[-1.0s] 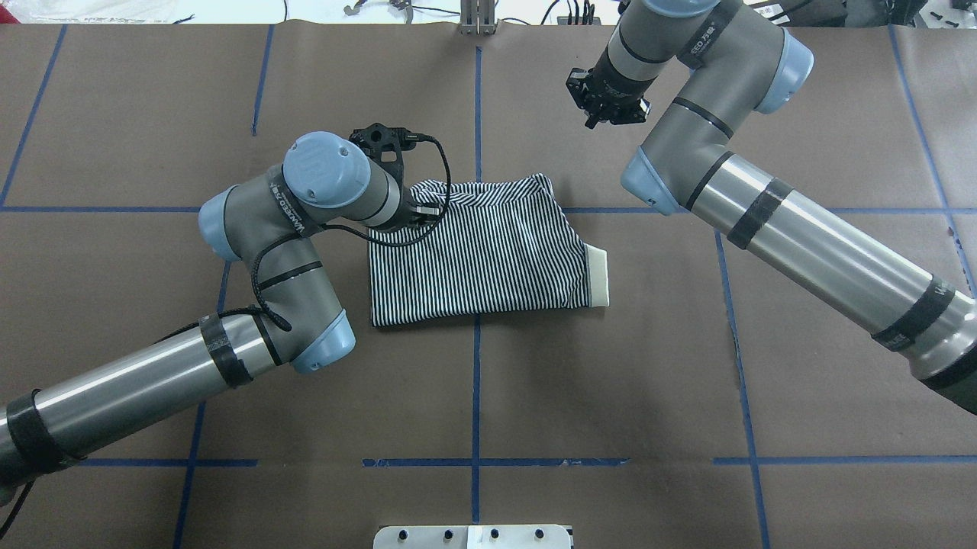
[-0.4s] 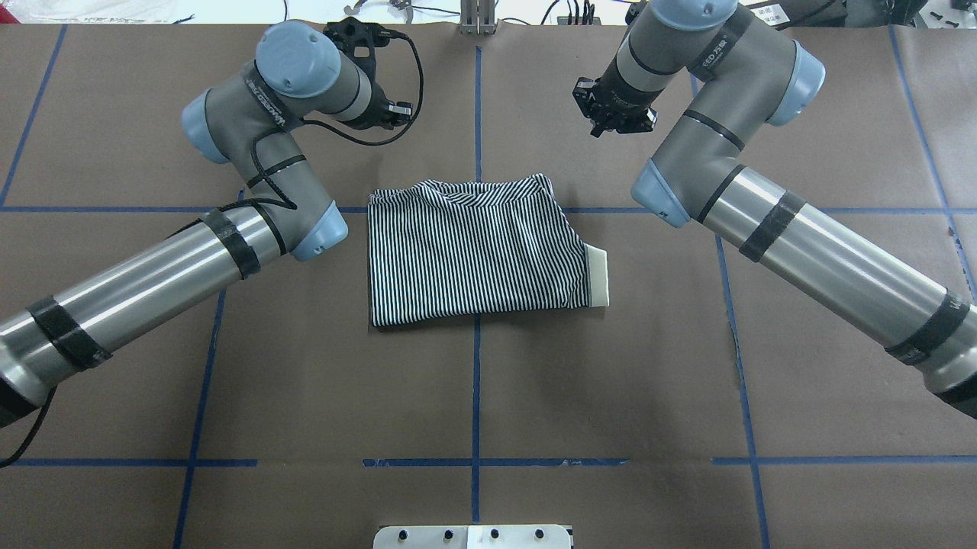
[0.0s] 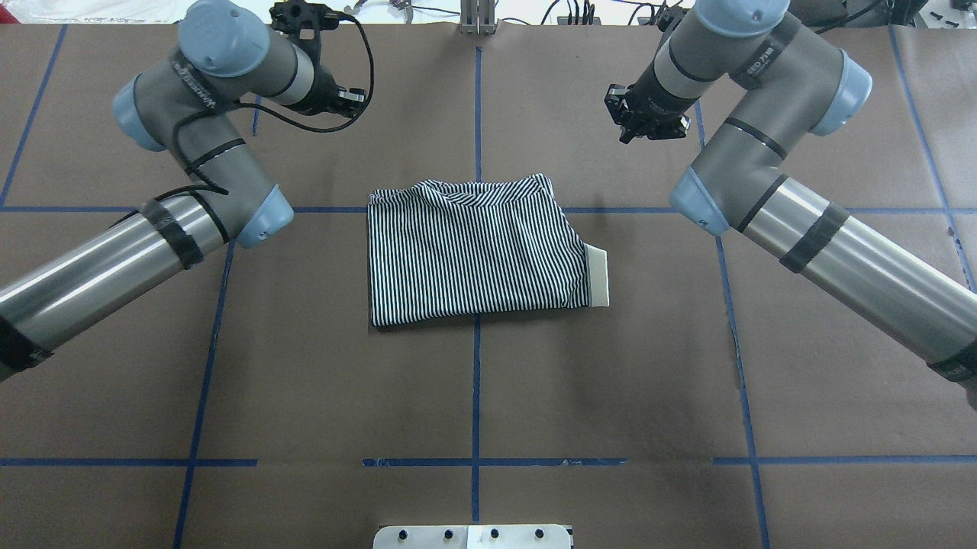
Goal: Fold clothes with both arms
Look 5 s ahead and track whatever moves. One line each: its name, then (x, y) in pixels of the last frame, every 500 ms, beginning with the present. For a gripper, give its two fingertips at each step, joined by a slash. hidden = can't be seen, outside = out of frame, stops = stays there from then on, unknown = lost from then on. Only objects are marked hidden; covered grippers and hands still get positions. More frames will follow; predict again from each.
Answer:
robot's left gripper: (347, 114)/(348, 114) (210, 125)/(211, 125) (6, 131)/(6, 131) outside outside outside outside outside outside stops
robot's right gripper: (628, 138)/(628, 138) (777, 135)/(777, 135) (937, 157)/(937, 157) outside outside outside outside stops

